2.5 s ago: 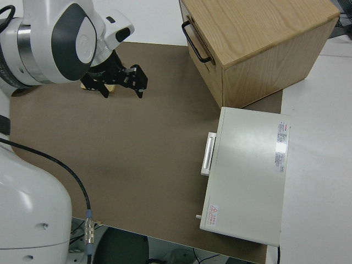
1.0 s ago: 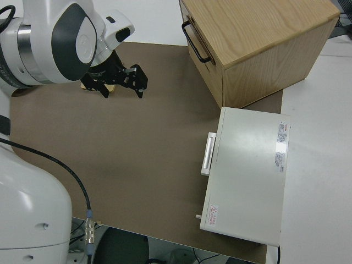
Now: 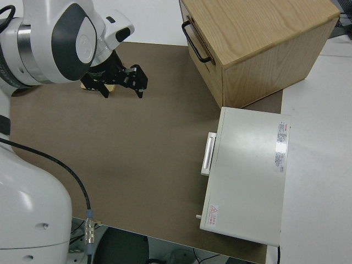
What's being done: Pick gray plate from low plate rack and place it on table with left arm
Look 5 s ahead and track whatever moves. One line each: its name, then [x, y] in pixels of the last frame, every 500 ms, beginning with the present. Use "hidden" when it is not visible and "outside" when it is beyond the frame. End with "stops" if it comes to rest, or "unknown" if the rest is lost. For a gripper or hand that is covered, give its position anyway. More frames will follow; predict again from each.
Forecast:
gray plate: hidden hidden hidden hidden hidden hidden hidden [3, 134] [11, 137] [15, 139] [17, 140]

